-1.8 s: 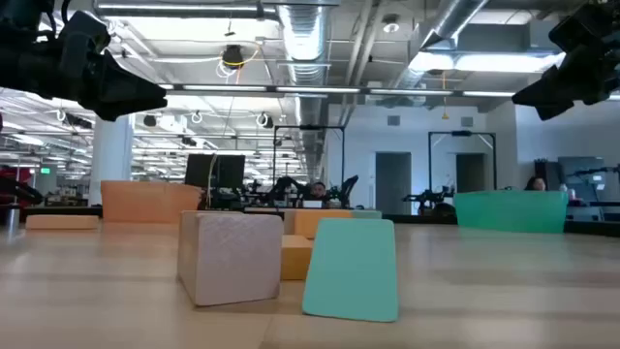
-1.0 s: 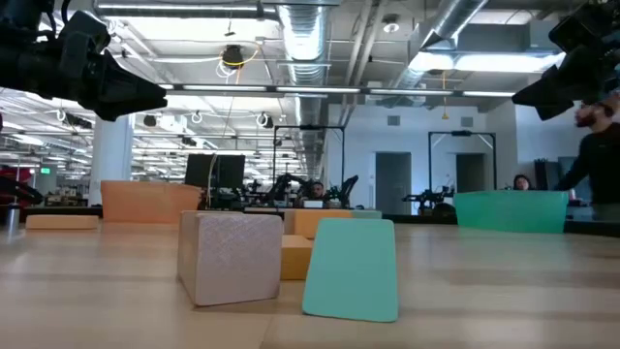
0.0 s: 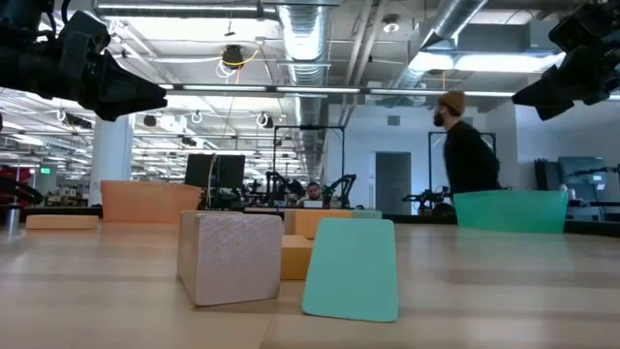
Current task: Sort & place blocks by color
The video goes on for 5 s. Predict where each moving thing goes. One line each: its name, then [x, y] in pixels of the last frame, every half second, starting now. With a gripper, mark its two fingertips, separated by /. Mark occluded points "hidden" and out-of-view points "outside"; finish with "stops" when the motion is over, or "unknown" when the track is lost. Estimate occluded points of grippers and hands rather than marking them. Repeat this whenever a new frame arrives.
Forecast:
robot's left gripper: [168, 107]/[166, 98] [168, 106]/[166, 98] [168, 106]/[166, 99] [167, 108]/[166, 85] [171, 57]/[167, 26] [188, 54]/[191, 32] [197, 78]/[196, 59] [170, 151]/[164, 139] [268, 162]/[264, 160] [284, 204]/[279, 206] [292, 210]/[289, 213]
robot's right gripper: [517, 98]/[512, 102] [517, 98]/[512, 102] [517, 98]/[512, 102] [516, 96]/[511, 100] outside [453, 1]/[451, 9] [391, 28]/[391, 36] [377, 71]/[380, 92] [389, 75]/[391, 102] [405, 81]/[404, 107] [407, 85]/[406, 110]

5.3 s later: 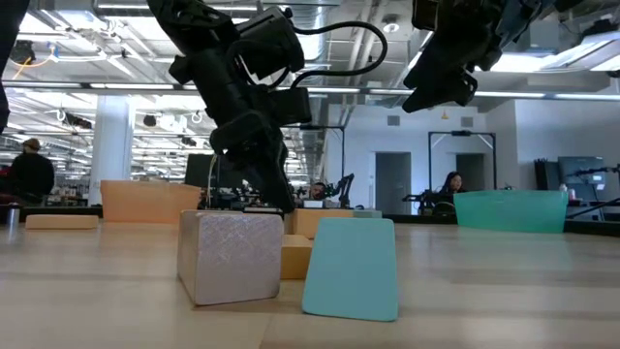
grey block: [298, 222] [313, 222] [313, 222] [304, 222] [283, 222] [253, 143] hidden hidden hidden hidden hidden
robot's left gripper: [292, 210]/[291, 211] [290, 209]/[292, 211] [295, 211]/[338, 186] [294, 230]/[334, 229] [291, 232]/[306, 234] [261, 153]/[268, 152] [172, 145]/[180, 144] [157, 193]/[166, 193] [147, 191]/[177, 191] [195, 141]/[212, 122] [209, 138]/[212, 107]
robot's right gripper: [407, 85]/[406, 111] [407, 86]/[406, 111] [404, 88]/[405, 112] [413, 98]/[413, 121] [418, 103]/[418, 125] [411, 101]/[413, 123] [388, 90]/[394, 113] [378, 93]/[387, 116] [379, 94]/[388, 116] [375, 88]/[384, 111] [361, 66]/[369, 92]

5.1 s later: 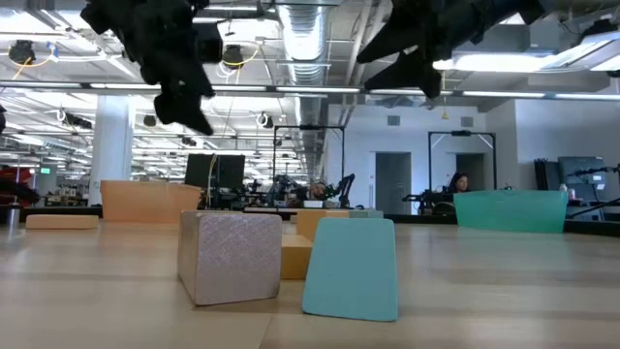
green block: [361, 222] [361, 222] [361, 222] [361, 222] [361, 222] [357, 222] hidden [364, 137] [443, 147] hidden hidden
robot's left gripper: [213, 130]/[213, 94] [205, 103]/[192, 71] [181, 114]/[172, 82] [187, 109]/[180, 81] [187, 123]/[175, 89] [183, 128]/[172, 97] [183, 131]/[172, 99] [182, 133]/[176, 99] [184, 133]/[180, 101] [187, 134]/[188, 104] [187, 135]/[190, 104]
robot's right gripper: [357, 58]/[365, 86] [345, 100]/[358, 124] [341, 178]/[360, 183] [337, 180]/[357, 185] [337, 181]/[357, 187] [348, 221]/[367, 222] [341, 228]/[355, 228] [358, 141]/[365, 145] [457, 141]/[465, 140] [492, 179]/[503, 177] [487, 193]/[508, 188]

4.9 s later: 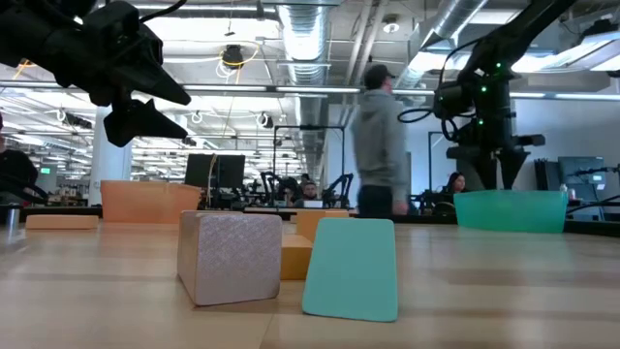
robot's left gripper: [187, 135]/[190, 104] [176, 151]/[179, 125] [172, 153]/[168, 131] [161, 161]/[149, 139] [173, 153]/[163, 134] [171, 155]/[162, 136] [136, 184]/[125, 163] [99, 205]/[87, 188] [99, 205]/[88, 187] [99, 205]/[88, 187] [102, 205]/[95, 186]
robot's right gripper: [490, 193]/[509, 189] [476, 175]/[498, 173] [421, 123]/[439, 134] [390, 99]/[401, 120] [352, 101]/[352, 122] [331, 128]/[300, 140] [355, 200]/[312, 197] [340, 217]/[302, 209] [311, 153]/[283, 150] [322, 226]/[289, 220] [314, 230]/[298, 229]

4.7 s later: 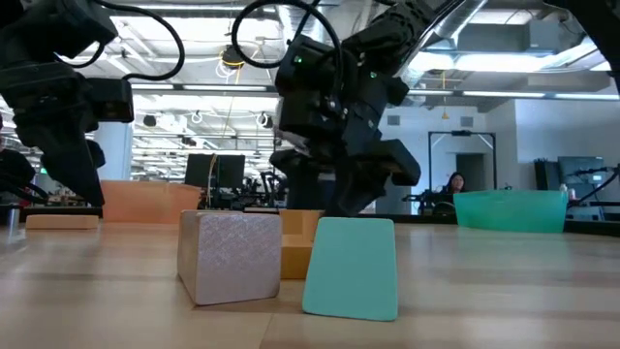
thick orange block: [311, 225] [316, 222] [385, 168] [491, 121] [569, 95] hidden hidden hidden hidden hidden hidden
robot's left gripper: [99, 205]/[91, 186] [102, 205]/[96, 186] [103, 205]/[100, 186] [123, 196]/[123, 180] [140, 187]/[140, 173] [142, 185]/[143, 171] [148, 180]/[151, 163] [147, 181]/[150, 163] [110, 170]/[109, 162] [81, 198]/[77, 200] [74, 224]/[62, 232]
robot's right gripper: [324, 239]/[290, 232] [322, 222]/[311, 227] [379, 155]/[370, 164] [483, 117]/[478, 131] outside outside outside outside [522, 93]/[528, 115] [480, 103]/[487, 119] [480, 102]/[486, 118]

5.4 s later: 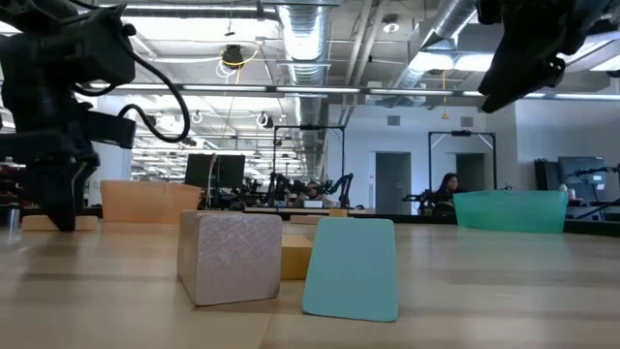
flat orange block: [59, 223] [118, 170] [217, 61] [247, 3] hidden hidden hidden hidden hidden hidden hidden
robot's left gripper: [74, 230]/[67, 234] [122, 196]/[120, 192] [247, 51]/[244, 29] outside outside outside outside [253, 127]/[253, 112] [252, 126]/[251, 112] [245, 133]/[245, 119] [218, 134]/[215, 117]
robot's right gripper: [479, 93]/[484, 111] [470, 64]/[473, 86] outside/[415, 29] outside outside outside outside outside outside outside [607, 16]/[596, 67]

